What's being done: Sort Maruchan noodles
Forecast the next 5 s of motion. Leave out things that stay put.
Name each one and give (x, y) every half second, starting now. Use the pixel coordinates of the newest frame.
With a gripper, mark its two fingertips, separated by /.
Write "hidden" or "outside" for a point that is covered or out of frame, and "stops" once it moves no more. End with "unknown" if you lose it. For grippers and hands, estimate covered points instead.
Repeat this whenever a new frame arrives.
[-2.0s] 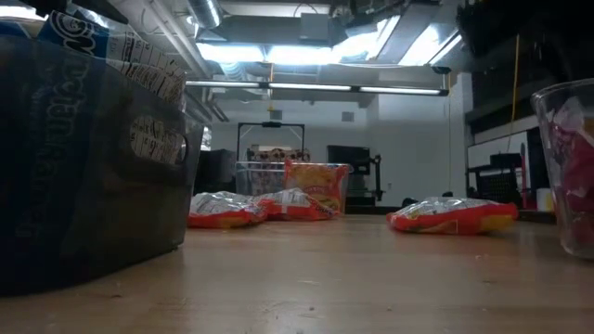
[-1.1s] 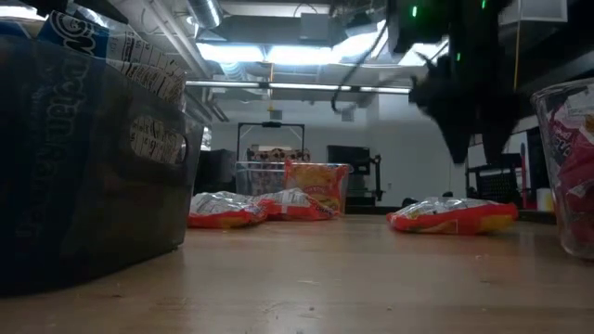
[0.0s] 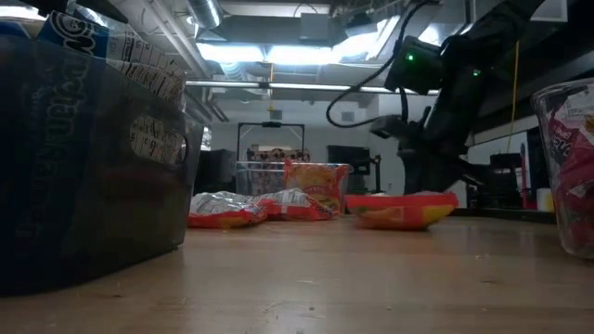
orange Maruchan noodle packet: (401, 211) (327, 131) (292, 123) (277, 157) (269, 176) (274, 184) (280, 193) stops
robot's right gripper: (407, 213)/(413, 215) (337, 133)/(337, 133) (292, 97)/(292, 97) (278, 147)/(278, 147) (277, 164)/(277, 164) (272, 160)/(282, 169) (307, 132)/(309, 137) (323, 155)/(322, 158) (319, 166)/(317, 165) (322, 156)/(320, 155) (327, 175)/(324, 173)

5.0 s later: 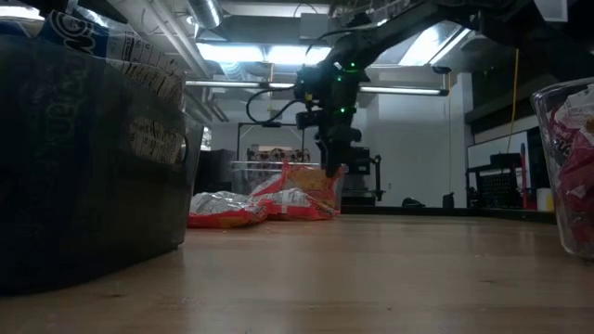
orange Maruchan noodle packet: (310, 189) (318, 190) (319, 173) (308, 143) (303, 141) (308, 156) (313, 170) (317, 173) (321, 177) stops
robot's right gripper: (327, 176)/(323, 174) (335, 183)/(335, 183) (327, 153)/(327, 153) (309, 114)/(309, 114) (299, 108)/(299, 108) (307, 126)/(307, 126) (328, 160)/(328, 160) (336, 162)/(345, 165) (335, 144)/(334, 148) (321, 144)/(315, 144) (327, 147)/(317, 146)

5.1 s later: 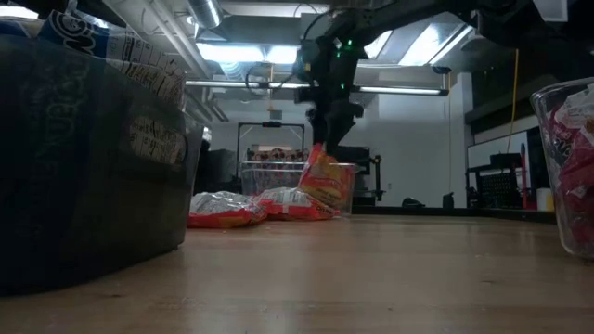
orange Maruchan noodle packet: (324, 179) (323, 179) (325, 179) (326, 179) (326, 180) (325, 175) (314, 144) (303, 104) (346, 51) (339, 103) (333, 146)
robot's right gripper: (326, 151)/(315, 150) (328, 170)/(325, 169) (316, 143)/(316, 143) (331, 146)/(328, 148) (323, 173)/(318, 172) (324, 187)/(323, 186) (308, 144)/(309, 145) (288, 105)/(289, 106) (347, 43)/(348, 45) (334, 100)/(335, 101) (324, 143)/(325, 144)

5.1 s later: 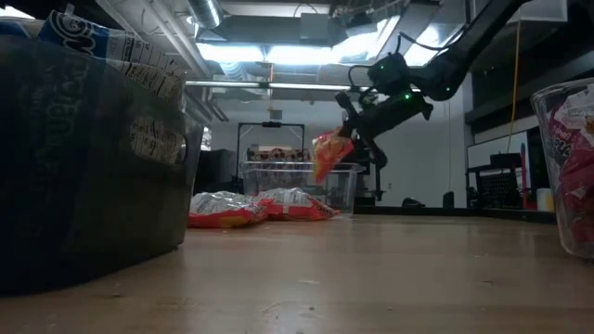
orange Maruchan noodle packet: (332, 154) (332, 175) (328, 183) (325, 189) (322, 191) (316, 191) stops
orange Maruchan noodle packet: (292, 205) (292, 205) (292, 205) (292, 205) (292, 205) (292, 205) (292, 205) (292, 205) (292, 205) (279, 195) (252, 130)
orange Maruchan noodle packet: (224, 210) (224, 210) (224, 210) (224, 210) (224, 210) (224, 210) (224, 210) (224, 210) (223, 210) (211, 210) (203, 210)
robot's right gripper: (325, 145)/(326, 147) (327, 153)/(334, 162) (315, 130)/(324, 144) (323, 149)/(331, 150) (309, 175)/(314, 177) (286, 127)/(290, 129) (298, 143)/(296, 143) (292, 201)/(291, 186) (295, 218)/(297, 201) (285, 201)/(285, 201) (249, 105)/(249, 105)

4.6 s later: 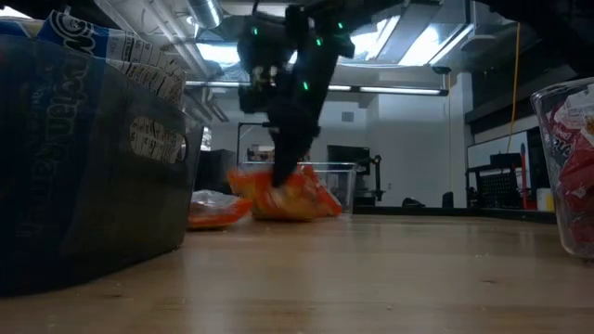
orange Maruchan noodle packet: (276, 193) (246, 114) (255, 131) (263, 147) (272, 163) (275, 173) (277, 176) (277, 178) (280, 183) stops
robot's right gripper: (278, 189)/(278, 189) (248, 88)/(248, 88) (271, 95)/(271, 95) (273, 121)/(273, 121) (266, 133)/(266, 133) (277, 162)/(279, 165) (281, 140)/(284, 143) (274, 155)/(275, 155) (291, 168)/(291, 168) (289, 167)/(289, 167) (278, 124)/(278, 124)

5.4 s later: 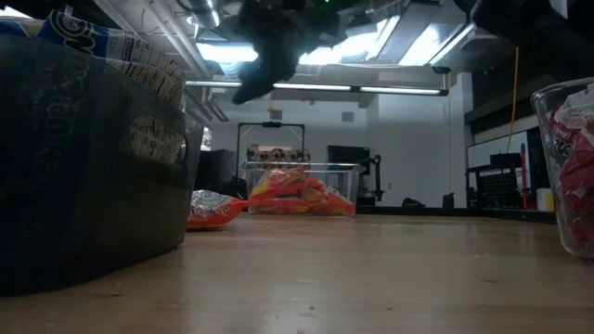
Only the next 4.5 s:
orange Maruchan noodle packet: (202, 210) (202, 210) (201, 210) (198, 211) (207, 208) (212, 143) (246, 106) (307, 112) (313, 128) (318, 144)
robot's right gripper: (243, 91)/(238, 97) (208, 181)/(175, 151) (227, 232)/(192, 194) (227, 260)/(198, 222) (222, 245)/(218, 236) (215, 145)/(215, 145) (243, 58)/(244, 58) (308, 93)/(308, 93) (312, 133)/(312, 133) (328, 143)/(328, 143)

